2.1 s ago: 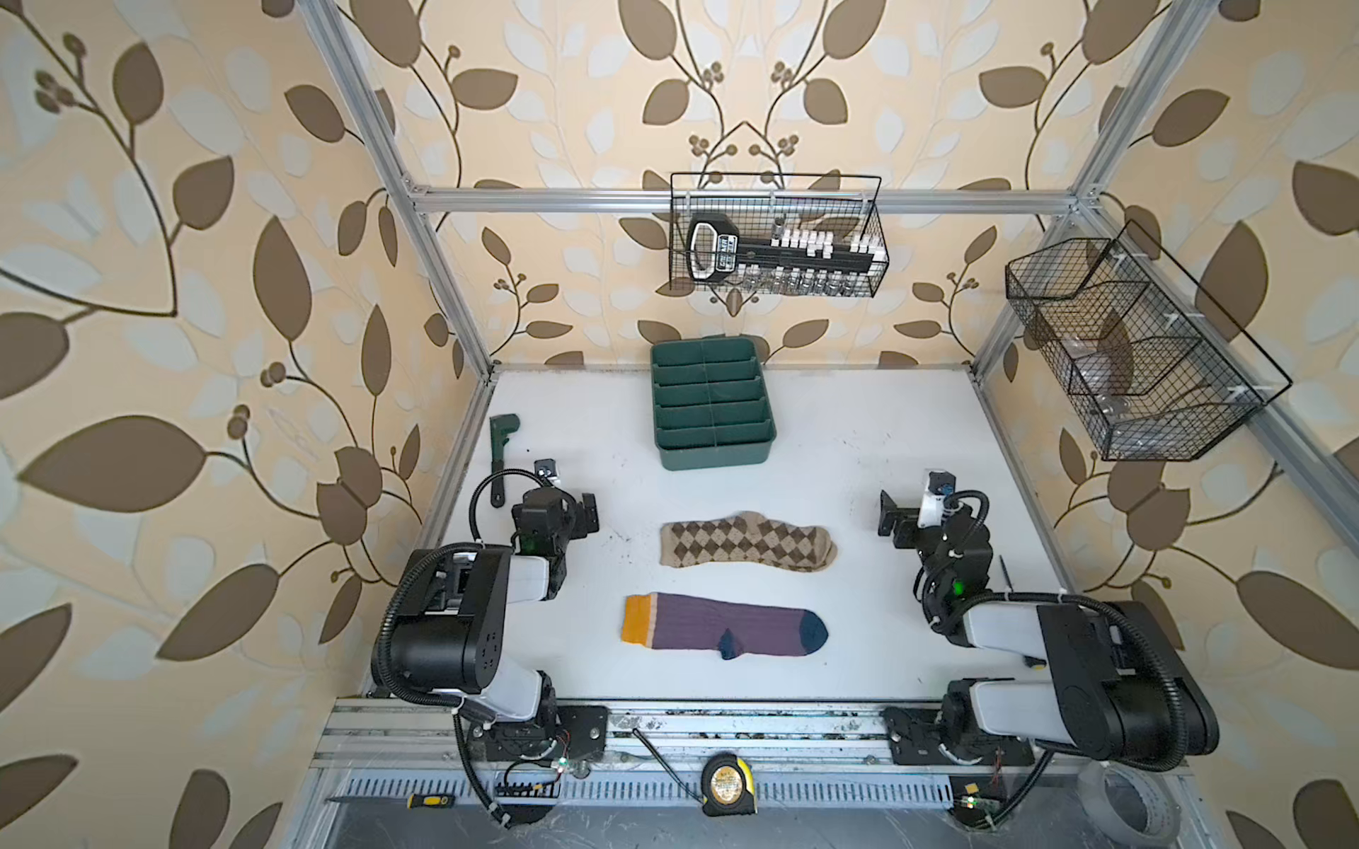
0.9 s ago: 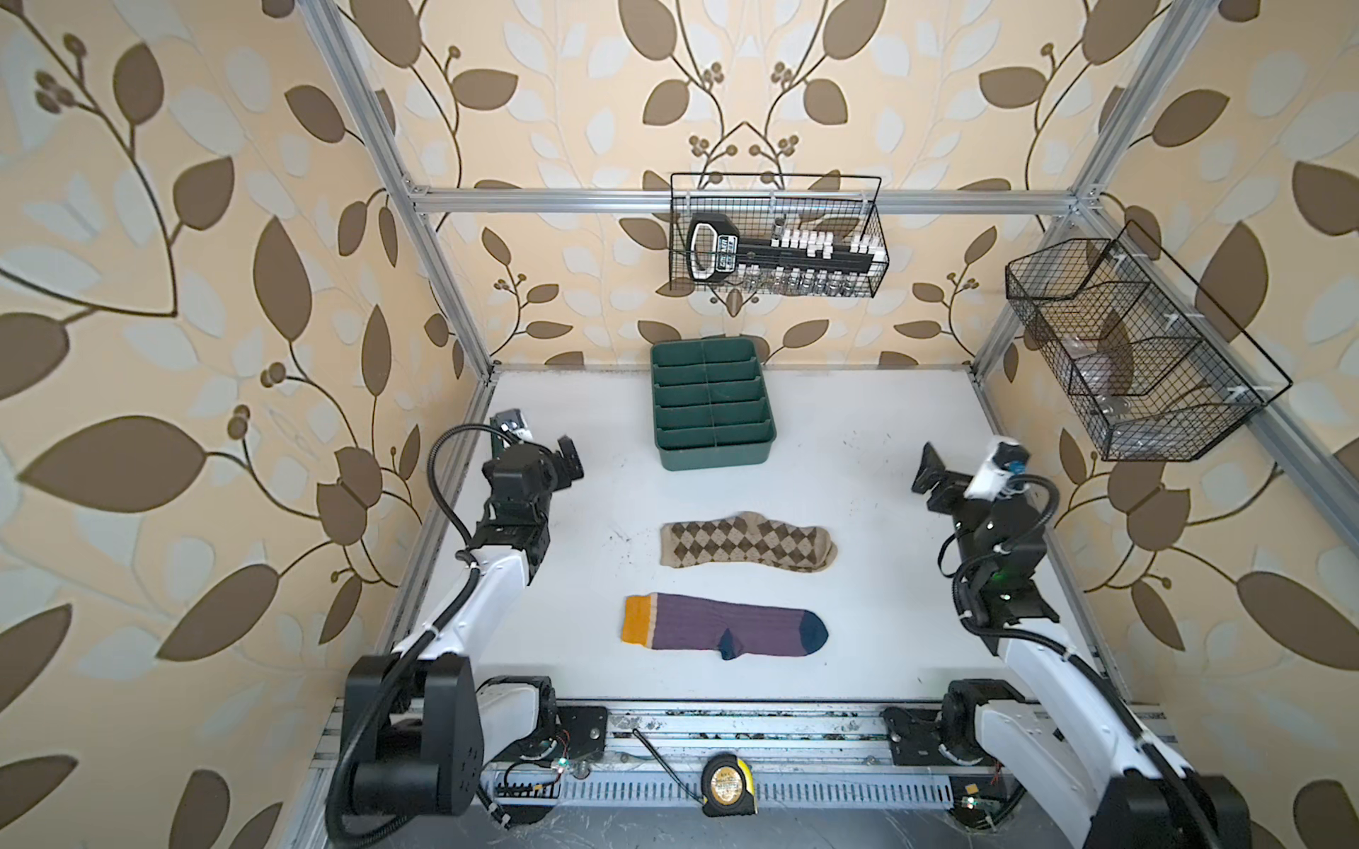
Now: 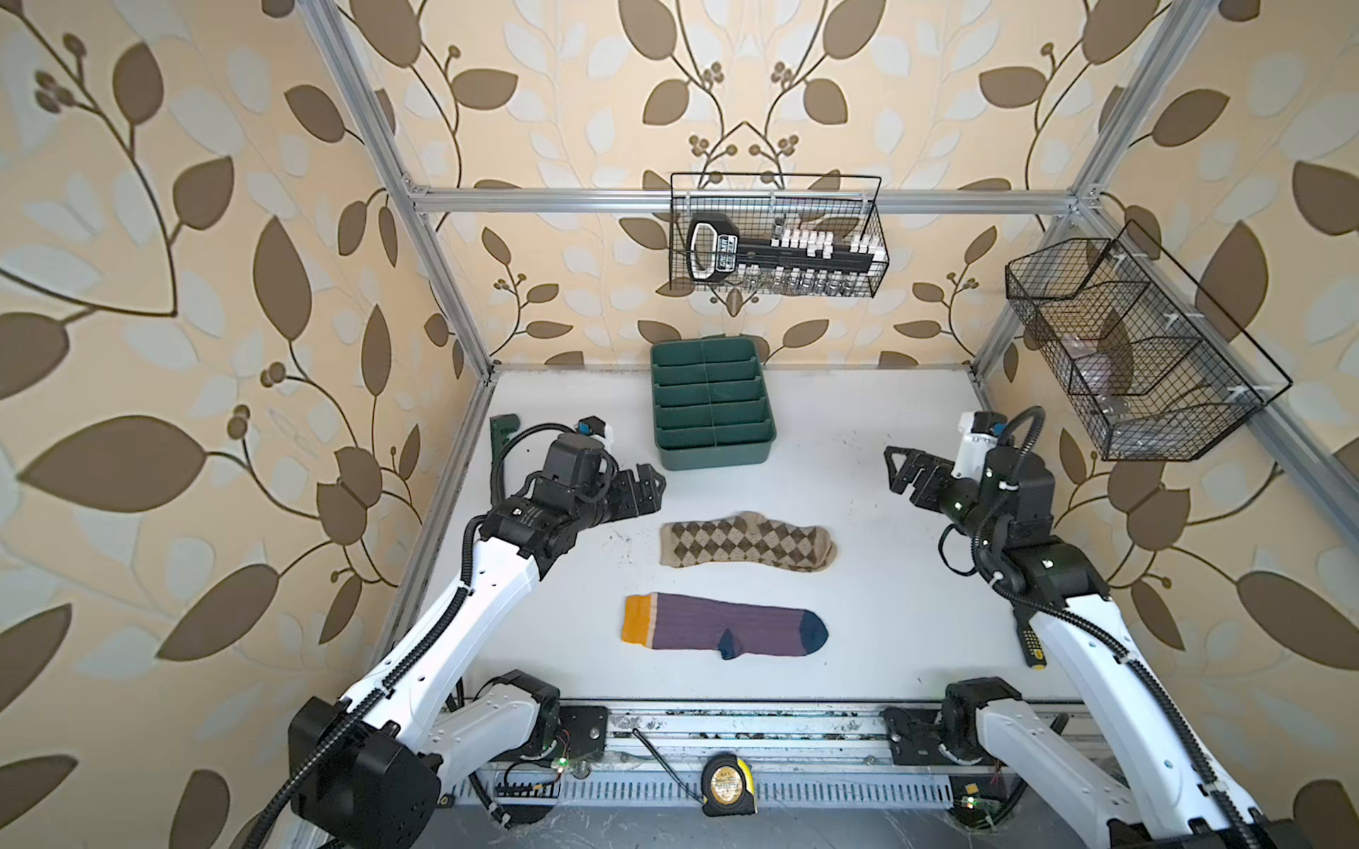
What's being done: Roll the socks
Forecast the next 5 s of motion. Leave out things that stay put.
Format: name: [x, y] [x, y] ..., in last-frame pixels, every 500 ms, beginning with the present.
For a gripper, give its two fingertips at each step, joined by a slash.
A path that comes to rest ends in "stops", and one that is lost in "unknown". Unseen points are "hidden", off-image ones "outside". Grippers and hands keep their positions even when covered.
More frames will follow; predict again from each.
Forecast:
brown argyle sock: [745, 543] [745, 543] [745, 542] [746, 534] [744, 526] [735, 525] [726, 524] [727, 524] [728, 524] [730, 522] [776, 516]
robot's left gripper: [611, 493]/[660, 482] [605, 541]/[656, 530] [606, 542]/[657, 532] [603, 545]/[656, 535] [603, 544]/[655, 535] [603, 544]/[655, 534] [604, 536]/[656, 528] [578, 510]/[635, 504] [552, 516]/[612, 510] [557, 519]/[617, 516] [566, 514]/[625, 512]
robot's right gripper: [889, 452]/[936, 467] [819, 548]/[860, 556] [823, 544]/[839, 548] [819, 499]/[819, 499] [812, 493]/[854, 497] [816, 492]/[817, 492] [790, 481]/[824, 466] [718, 544]/[743, 509] [676, 588]/[695, 553] [682, 574]/[699, 550] [726, 552]/[749, 531]

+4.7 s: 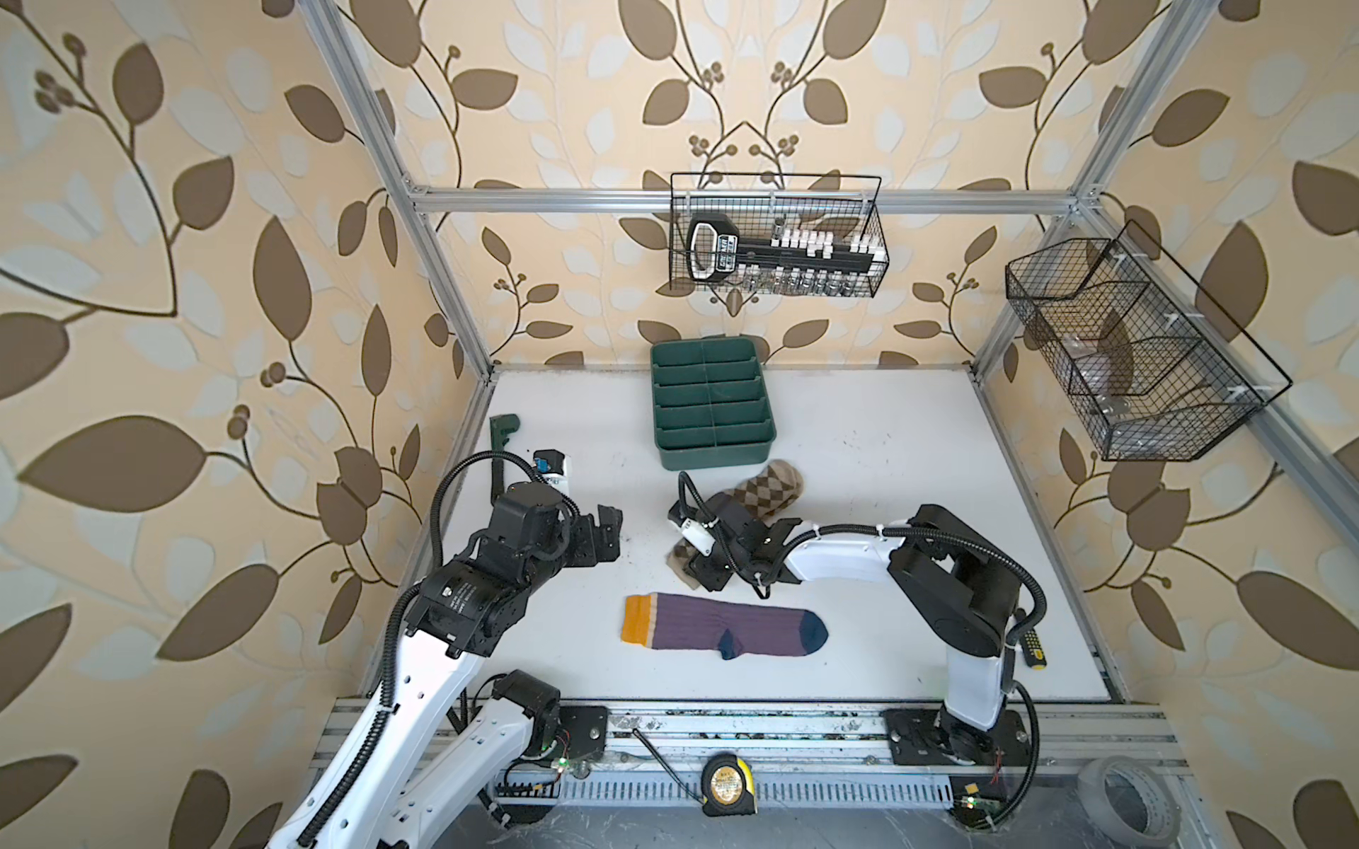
brown argyle sock: [733, 520] [805, 514] [812, 515] stops
green divided organizer tray: [711, 401] [711, 401] [711, 401] [711, 401] [711, 401] [695, 420] [654, 450] [608, 475] [594, 480] stops
robot's left gripper: [559, 517]/[619, 515] [567, 512]/[626, 510] [563, 513]/[622, 507] [560, 513]/[620, 506] [566, 500]/[625, 493] [590, 413]/[646, 410] [562, 440]/[623, 428] [518, 480]/[582, 459] [546, 472]/[610, 461] [668, 468]/[721, 479] [729, 510]/[778, 525]
robot's right gripper: [688, 567]/[707, 543] [752, 553]/[777, 536] [769, 423]/[802, 419] [751, 391]/[778, 394] [753, 407]/[767, 408] [746, 430]/[749, 430] [713, 458]/[717, 458] [666, 494]/[669, 495] [654, 483]/[684, 488] [806, 468]/[841, 483] [854, 491]/[883, 514]

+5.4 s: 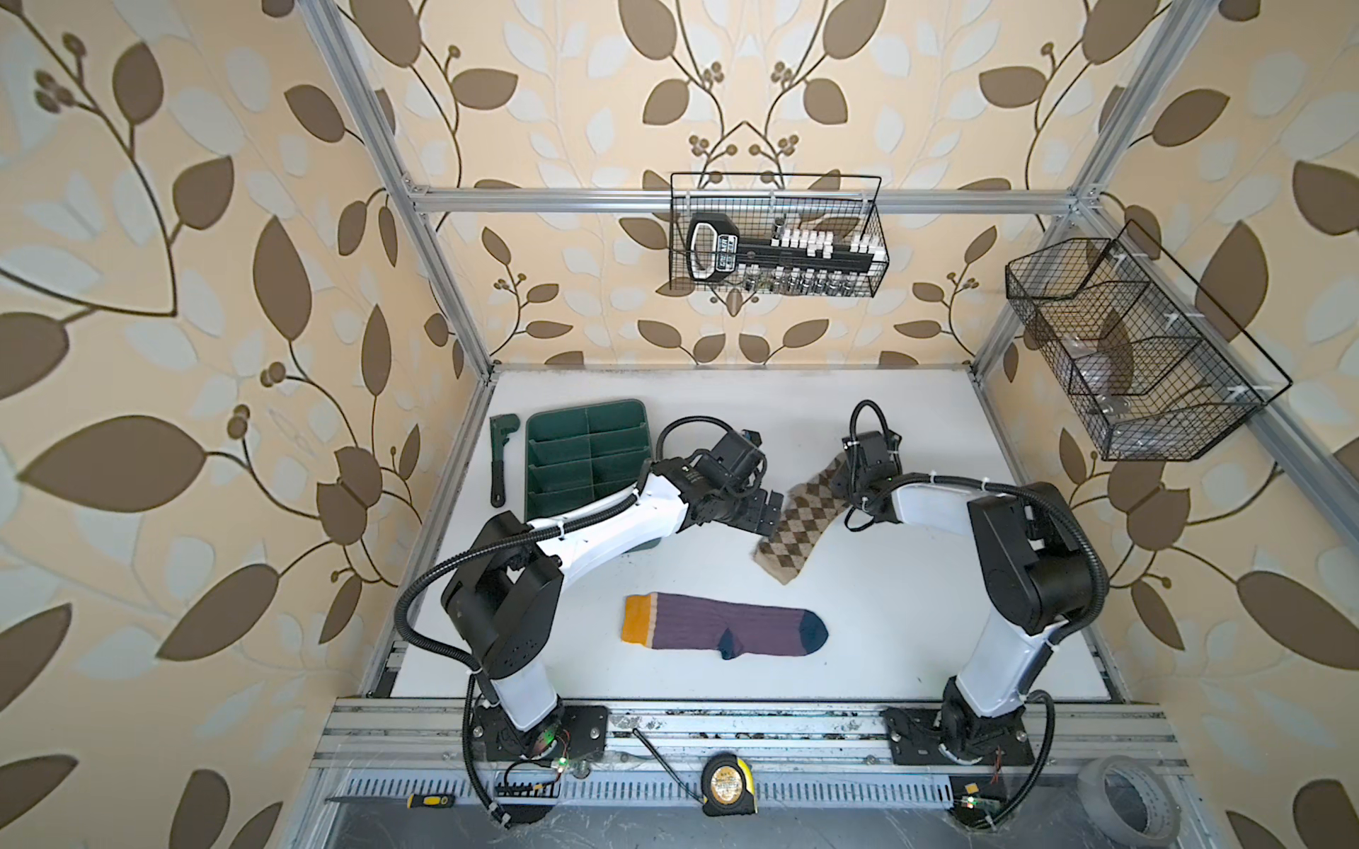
brown argyle sock: [811, 512] [779, 512] stops
robot's left gripper: [727, 501]/[778, 515] [708, 489]/[753, 527] [753, 548]/[752, 593] [764, 554]/[763, 579] [764, 569]/[764, 570] [756, 572]/[756, 573] [760, 567]/[760, 568] [759, 572]/[760, 573] [759, 571]/[760, 572] [761, 573]/[764, 578] [735, 516]/[755, 550]
robot's right gripper: [840, 476]/[862, 489] [782, 450]/[814, 461] [840, 455]/[866, 476] [866, 457]/[889, 480] [877, 462]/[905, 482] [843, 485]/[885, 465] [813, 597]/[812, 554] [778, 604]/[772, 564] [785, 585]/[781, 551] [784, 573]/[783, 569] [789, 580]/[789, 579]

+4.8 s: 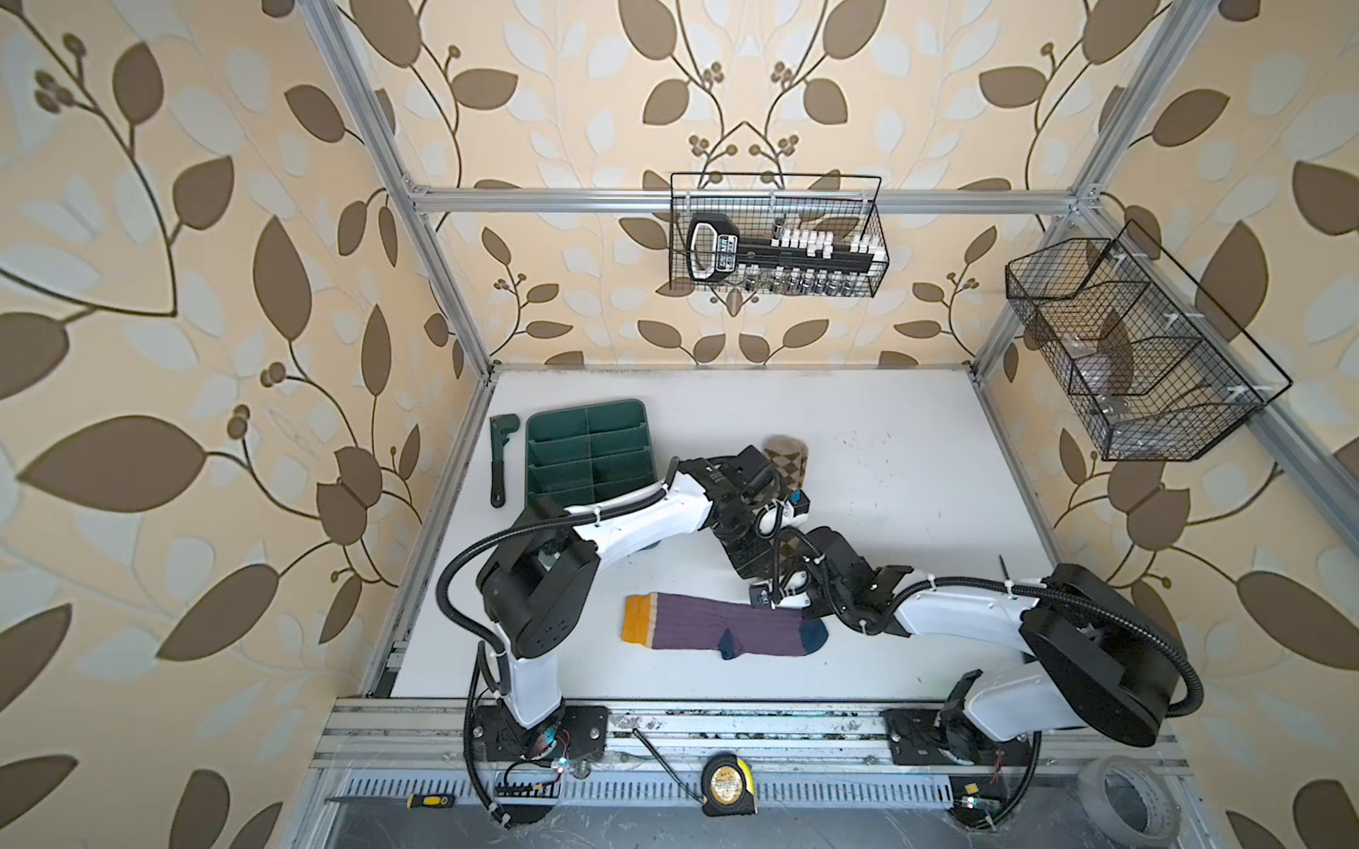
robot's left gripper: [757, 548]/[771, 574] [675, 473]/[700, 515] [759, 579]/[751, 620] [786, 571]/[780, 607] [778, 565]/[777, 593] [778, 574]/[778, 576] [770, 566]/[770, 568] [768, 566]/[769, 568] [767, 563]/[767, 565] [766, 564]/[766, 565] [750, 542]/[761, 559]
robot's right gripper: [787, 576]/[787, 575] [789, 577]/[789, 577] [801, 585]/[800, 584] [798, 586]/[798, 586] [796, 581]/[796, 580] [793, 580]/[793, 580] [829, 542]/[837, 516] [853, 487]/[873, 463] [800, 572]/[795, 540] [779, 559]/[776, 543] [782, 561]/[782, 560]

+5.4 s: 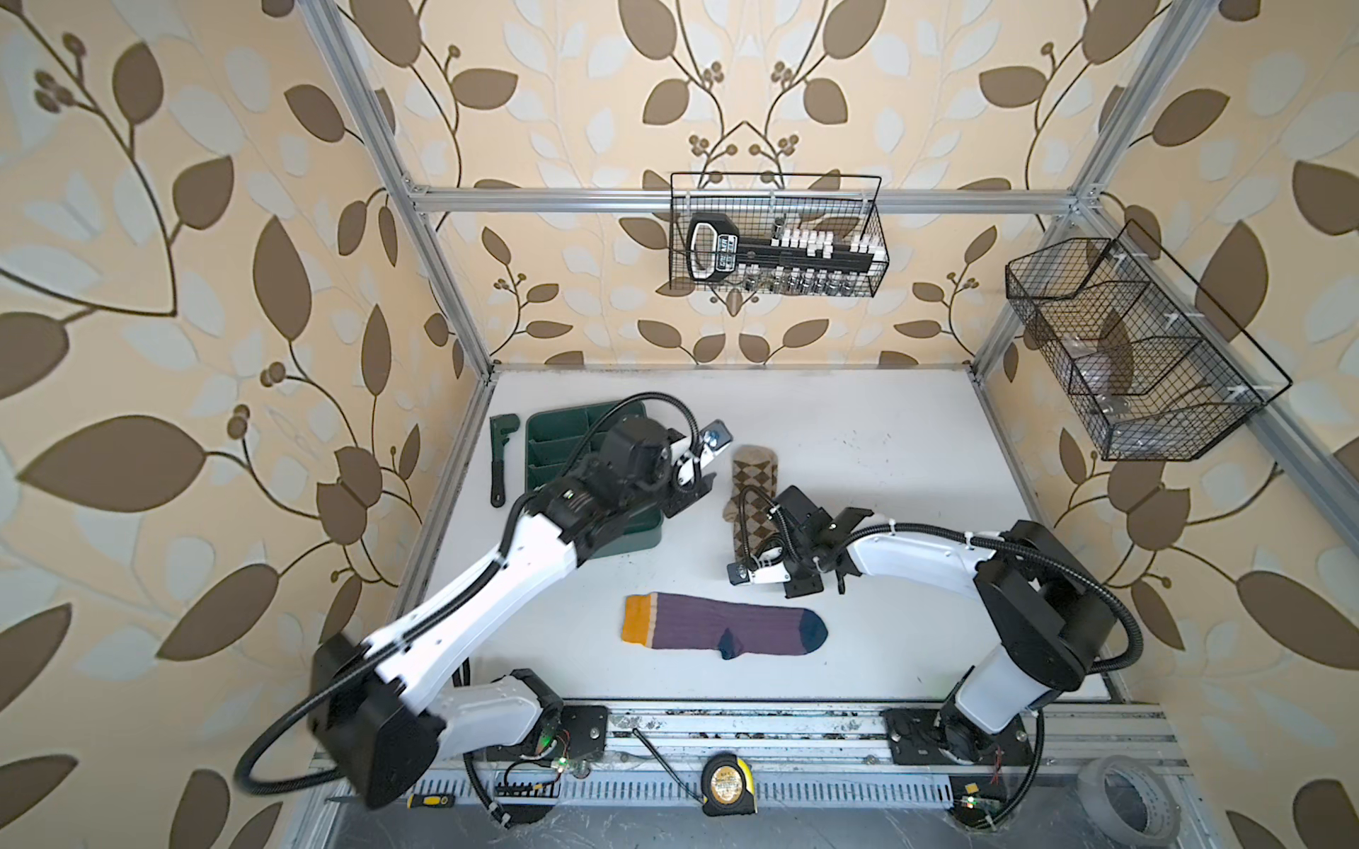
robot's left gripper: [693, 444]/[713, 476] [738, 584]/[727, 620] [739, 550]/[736, 578] [743, 553]/[742, 568] [742, 563]/[741, 565] [744, 565]/[745, 567] [753, 564]/[753, 566] [754, 562]/[754, 563] [754, 561]/[755, 562] [752, 559]/[753, 560] [731, 528]/[743, 551]
robot's right gripper: [775, 575]/[775, 574] [771, 575]/[771, 575] [768, 575]/[768, 575] [766, 575]/[766, 575] [780, 575]/[780, 552] [825, 499]/[861, 457] [842, 474]/[887, 436] [799, 532]/[803, 515] [778, 581]/[774, 552] [770, 555]/[769, 537] [774, 554]/[774, 553]

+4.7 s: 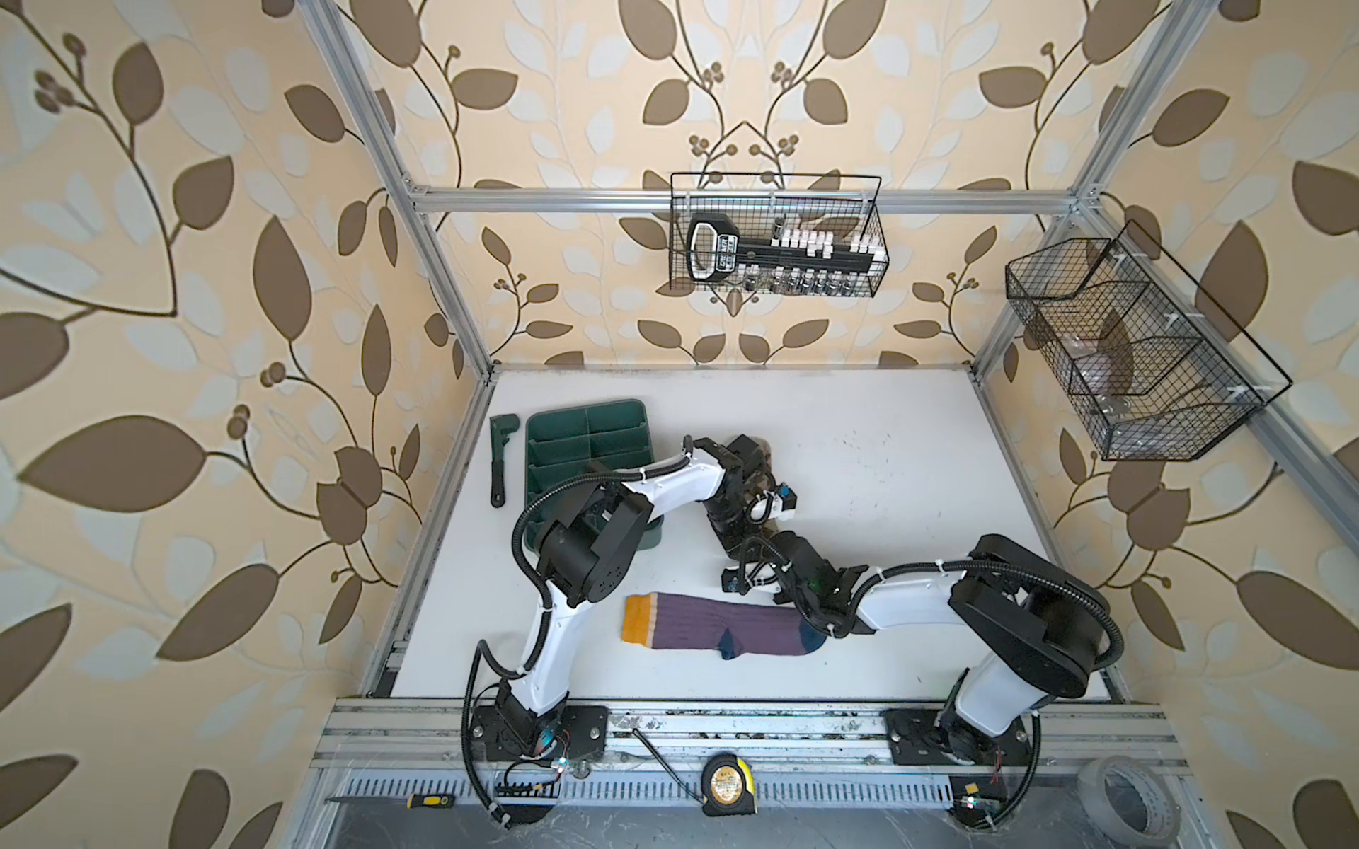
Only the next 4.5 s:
robot's left gripper: [748, 552]/[755, 563] [712, 469]/[729, 497] [717, 491]/[733, 544] [735, 554]/[736, 593] [754, 555]/[755, 573] [754, 562]/[754, 564] [738, 547]/[738, 549] stops
robot's right gripper: [770, 551]/[770, 550] [778, 563]/[778, 562] [772, 566]/[772, 565] [770, 566]/[769, 565] [767, 565]/[767, 563] [768, 558]/[772, 512] [839, 484]/[882, 451] [821, 458]/[866, 431] [781, 562]/[784, 517] [753, 541]/[750, 515]

